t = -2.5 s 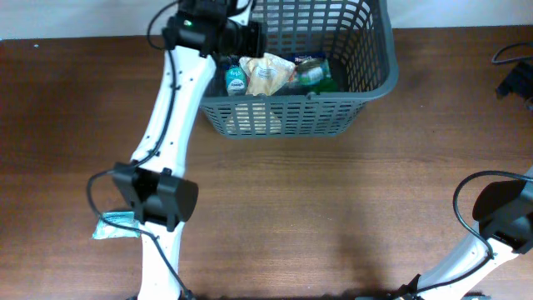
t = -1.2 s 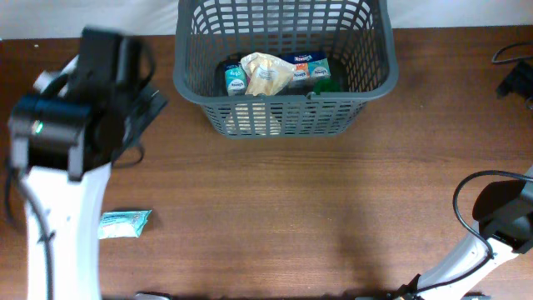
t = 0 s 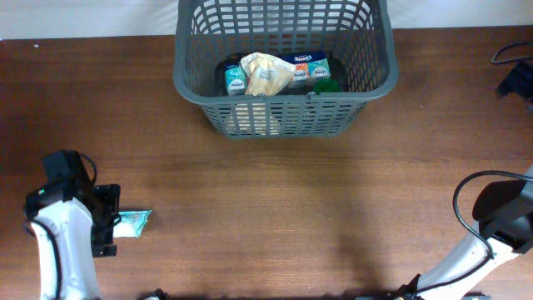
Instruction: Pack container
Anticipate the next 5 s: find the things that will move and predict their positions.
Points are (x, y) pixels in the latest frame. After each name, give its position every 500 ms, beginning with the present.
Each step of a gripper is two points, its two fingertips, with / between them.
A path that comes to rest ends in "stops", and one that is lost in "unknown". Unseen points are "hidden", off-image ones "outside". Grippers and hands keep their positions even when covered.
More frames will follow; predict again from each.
teal wipes packet: (122, 224) (122, 224) (122, 224) (122, 224) (122, 223) (121, 213) (92, 141) (78, 56) (145, 67) (211, 78) (228, 88)
robot's left gripper: (108, 250)/(112, 207) (116, 243)/(120, 203) (118, 239)/(121, 200) (118, 237)/(123, 199) (122, 242)/(126, 203) (121, 223)/(122, 222) (86, 150)/(86, 148) outside outside (244, 52)/(256, 47) (230, 50)/(264, 40)

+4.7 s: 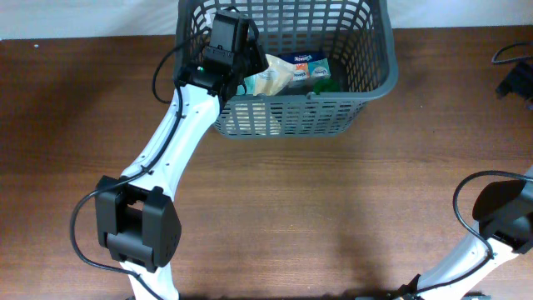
teal wipes packet: (233, 82) (224, 90) (219, 93) stops
robot's left gripper: (237, 55)/(262, 47) (215, 33)/(257, 22) (101, 57)/(163, 43) (90, 140)/(153, 128) (62, 246)/(125, 223) (101, 281)/(153, 257) (131, 254)/(172, 228) (122, 206)/(172, 194) (147, 179)/(195, 185) (144, 188)/(192, 196) (150, 185)/(197, 194)

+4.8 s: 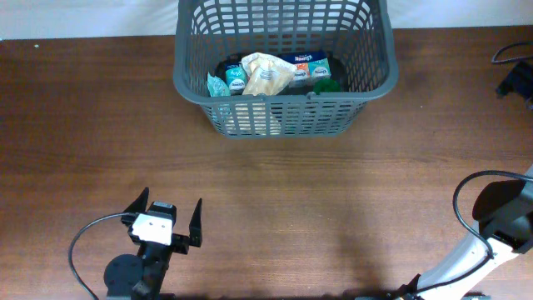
robot's left gripper: (151, 189)/(197, 199) (145, 177)/(193, 185) (140, 174)/(190, 181) (150, 181)/(195, 189) stops
robot's right gripper: (504, 97)/outside (504, 97)/outside (504, 97)/outside (504, 97)/outside (504, 97)/outside (504, 97)/outside (504, 97)/outside (504, 98)/outside (515, 19)/outside (486, 45)/outside (463, 102)/(530, 109)

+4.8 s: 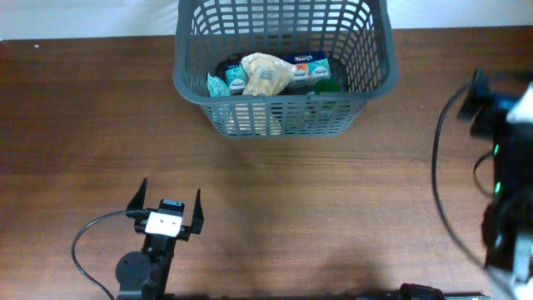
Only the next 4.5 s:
robot's right gripper: (481, 72)/outside (439, 133)/(501, 135) (403, 160)/(459, 155) (395, 170)/(449, 164) (388, 172)/(439, 166) (380, 176)/(427, 171) (376, 181)/(421, 175) stops

